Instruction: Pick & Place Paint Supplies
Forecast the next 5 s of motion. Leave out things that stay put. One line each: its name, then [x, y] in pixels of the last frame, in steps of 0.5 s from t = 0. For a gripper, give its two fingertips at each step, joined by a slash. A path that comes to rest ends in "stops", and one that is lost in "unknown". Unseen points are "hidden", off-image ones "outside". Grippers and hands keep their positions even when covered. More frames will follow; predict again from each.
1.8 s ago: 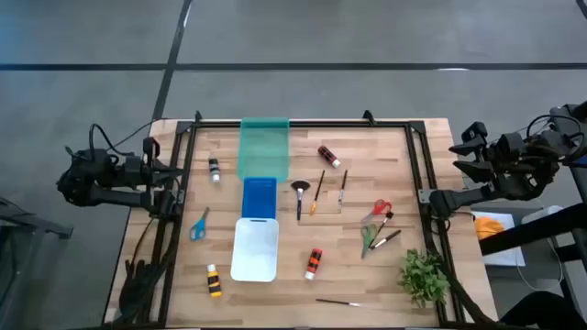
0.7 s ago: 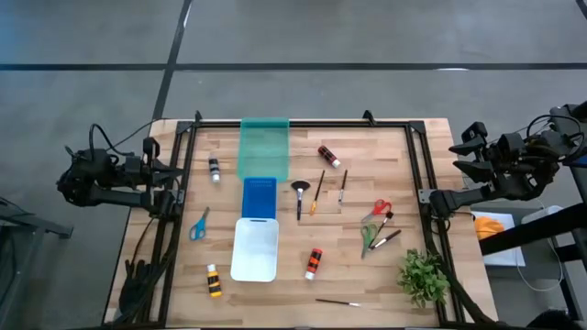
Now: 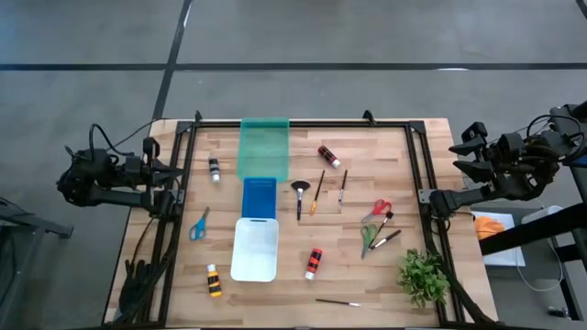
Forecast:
robot's left gripper: [185, 171]/[185, 171] [185, 171]/[185, 171] [185, 171]/[185, 171] [185, 171]/[185, 171] [185, 171]/[185, 171] [185, 171]/[185, 171] [185, 171]/[185, 171] [185, 169]/[185, 169] [185, 164]/[185, 164] [186, 163]/[186, 163] [194, 159]/[194, 159]
robot's right gripper: [451, 163]/[447, 151] [451, 163]/[447, 150] [450, 165]/[444, 154] [478, 191]/[465, 178] [504, 183]/[490, 170] [511, 182]/[498, 169] [474, 184]/[465, 171] [455, 179]/[448, 166] [436, 167]/[432, 153] [431, 163]/[428, 149] [426, 156]/[425, 143]

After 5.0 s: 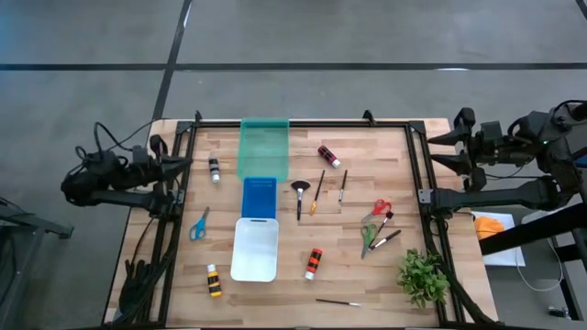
robot's left gripper: [194, 159]/[194, 159] [207, 165]/[211, 174] [190, 211]/[193, 218] [187, 221]/[189, 229] [194, 225]/[195, 232] [186, 225]/[188, 232] [187, 223]/[188, 230] [192, 220]/[193, 226] [193, 220]/[195, 227] [194, 224]/[195, 225] [197, 223]/[197, 223]
robot's right gripper: [426, 156]/[425, 143] [425, 157]/[423, 143] [425, 157]/[423, 144] [428, 157]/[425, 144] [435, 158]/[430, 145] [440, 154]/[435, 140] [420, 159]/[415, 145] [427, 158]/[421, 144] [428, 157]/[421, 144] [430, 162]/[423, 148] [431, 164]/[424, 150]

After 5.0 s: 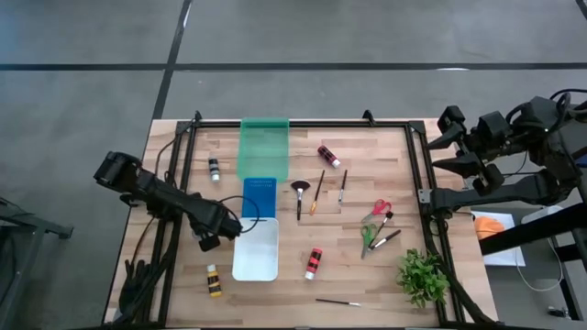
blue scissors: [200, 224] hidden hidden [216, 199] [216, 199] [216, 199] [216, 199] [216, 199] [216, 199] [216, 198] [229, 188]
robot's left gripper: [197, 223]/[197, 223] [205, 222]/[205, 222] [235, 179]/[235, 179] [239, 158]/[239, 159] [210, 195]/[213, 199] [208, 201]/[213, 205] [212, 201]/[218, 206] [214, 201]/[220, 206] [214, 205]/[220, 209] [216, 205]/[216, 205] [225, 199]/[225, 199]
robot's right gripper: [431, 164]/[424, 150] [432, 166]/[424, 152] [428, 168]/[420, 154] [428, 176]/[419, 163] [437, 176]/[428, 162] [443, 176]/[434, 162] stops

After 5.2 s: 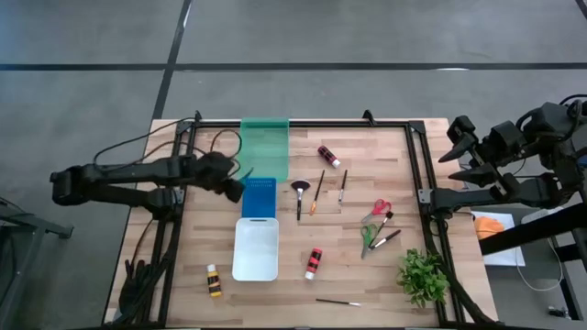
blue scissors: [238, 182] [256, 151] [280, 167] stops
robot's left gripper: [242, 188]/[243, 189] [258, 159]/[258, 159] [264, 149]/[268, 152] [281, 134]/[281, 140] [273, 212]/[269, 220] [264, 225]/[264, 233] [273, 166]/[275, 174] [278, 180]/[280, 188] stops
robot's right gripper: [447, 177]/[438, 163] [447, 176]/[437, 162] [437, 180]/[428, 167] [384, 198]/[380, 187] [377, 219]/[376, 210] [382, 228]/[381, 219] [383, 225]/[384, 216] [383, 220]/[385, 211] [379, 220]/[383, 212] [378, 215]/[384, 209] [371, 214]/[376, 209]

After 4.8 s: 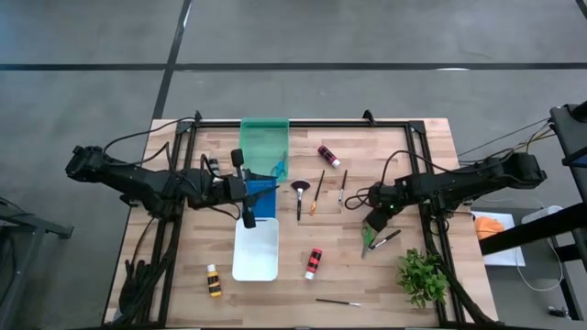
red scissors: [379, 209] [379, 209] [379, 209] [378, 208] [377, 208] [374, 207] [366, 206] [344, 199] [309, 181] [284, 162] [272, 150]
robot's left gripper: [278, 178]/[280, 186] [278, 178]/[280, 186] [278, 179]/[279, 187] [278, 179]/[279, 187] [278, 179]/[279, 187] [278, 179]/[279, 187] [278, 179]/[279, 187] [278, 179]/[279, 187] [273, 172]/[275, 180] [242, 148]/[248, 153] [240, 147]/[245, 153]
robot's right gripper: [374, 216]/[379, 210] [365, 208]/[370, 203] [376, 214]/[381, 207] [375, 215]/[380, 208] [374, 215]/[379, 208] [377, 213]/[377, 213] [367, 214]/[367, 214] [345, 207]/[345, 207] [308, 185]/[308, 185] [283, 167]/[283, 167] [270, 155]/[270, 155]

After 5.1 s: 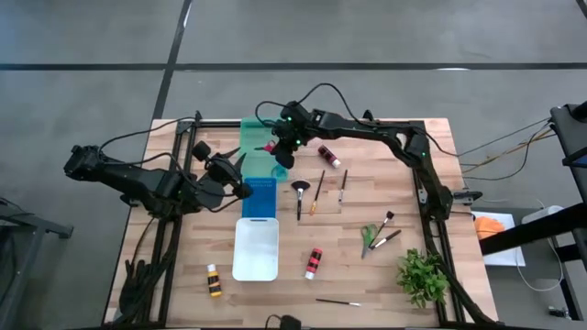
red scissors: [271, 148] [271, 147] [271, 147] [267, 156] stops
robot's right gripper: [271, 154]/[271, 154] [271, 153]/[271, 153] [271, 153]/[271, 153] [270, 154]/[271, 150] [280, 167]/[281, 160] [314, 201]/[313, 193] [349, 217]/[352, 210] [367, 223]/[373, 217] [372, 230]/[378, 223] stops

